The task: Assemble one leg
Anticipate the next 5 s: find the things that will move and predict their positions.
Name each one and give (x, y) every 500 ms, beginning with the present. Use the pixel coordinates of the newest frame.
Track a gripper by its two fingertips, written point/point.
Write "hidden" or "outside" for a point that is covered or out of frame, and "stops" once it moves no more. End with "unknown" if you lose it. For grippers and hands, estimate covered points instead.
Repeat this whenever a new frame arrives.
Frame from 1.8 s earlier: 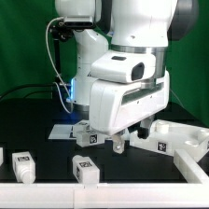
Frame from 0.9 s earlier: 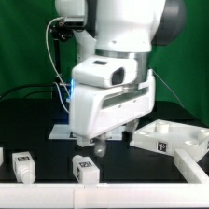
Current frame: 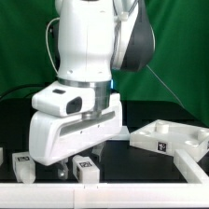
white table leg: (86, 170) (85, 171) (80, 169) (62, 159) (44, 150) (33, 144) stops
gripper: (67, 178)/(91, 166) (71, 179)/(85, 171) (72, 174)/(82, 169) (40, 140)/(50, 136) (28, 143)/(38, 139) (22, 145)/(43, 137) (54, 127)/(79, 122) (75, 126)/(100, 122) (107, 118)/(136, 118) (111, 119)/(140, 119) (132, 121)/(159, 125)

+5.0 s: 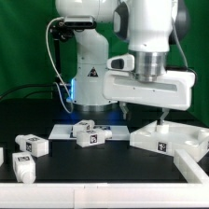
white square tabletop: (175, 139) (175, 139) (176, 139) (177, 139) (170, 129) (159, 116) (147, 118) (135, 130) (131, 140) (130, 149) (136, 160)
gripper: (132, 121)/(159, 125) (131, 123)/(157, 127) (134, 131)/(155, 137) (143, 133)/(160, 137) (144, 133)/(145, 133) (119, 110)/(121, 110) (114, 120)/(117, 120) (99, 128)/(101, 128) (89, 139)/(92, 139) (87, 147)/(89, 147) (90, 158)/(92, 158)

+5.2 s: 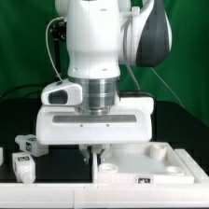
white square tabletop: (140, 167) (145, 171) stops
gripper: (93, 166)/(96, 166) (97, 174)/(100, 174) (86, 173)/(110, 174) (91, 137)/(124, 138) (92, 136)/(126, 138) (70, 128)/(98, 132) (69, 129)/(98, 133) (71, 126)/(93, 129) (70, 122)/(90, 126) (63, 125)/(81, 130) (71, 127)/(87, 135)

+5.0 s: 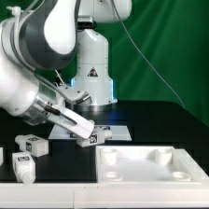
white table leg: (93, 137) (93, 137) (104, 124) (113, 113) (118, 114) (140, 106) (146, 112) (159, 117) (173, 121) (178, 131) (180, 141)
gripper: (71, 127)/(87, 135) (77, 133)/(90, 139) (80, 133)/(88, 137) (104, 110)/(114, 112) (107, 111)/(119, 113) (129, 101)/(144, 99) (140, 101)/(157, 100) (167, 104)/(185, 102) (167, 109)/(185, 109) (167, 116)/(185, 116) (176, 132)/(193, 133)

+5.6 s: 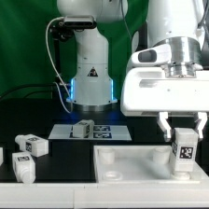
white table leg: (184, 153) (183, 155) (182, 156) (181, 157) (181, 157) (181, 158) (181, 158) (183, 159) stops
gripper: (175, 142)/(192, 142) (173, 144)/(190, 144) (155, 136)/(194, 137) (157, 140)/(197, 141) (162, 147)/(203, 148) (173, 147)/(192, 149) (172, 146)/(186, 151) (175, 146)/(181, 151) (166, 146)/(201, 154) (166, 147)/(207, 151) (177, 148)/(195, 150)

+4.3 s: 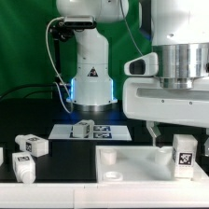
gripper: (163, 147)/(201, 153) (171, 148)/(203, 150) (177, 147)/(193, 151) (180, 148)/(186, 153) (171, 147)/(206, 154) (164, 150)/(206, 153) (172, 151)/(197, 153) (177, 149)/(191, 154) (179, 150)/(186, 155) (172, 148)/(204, 158) (164, 150)/(205, 155)

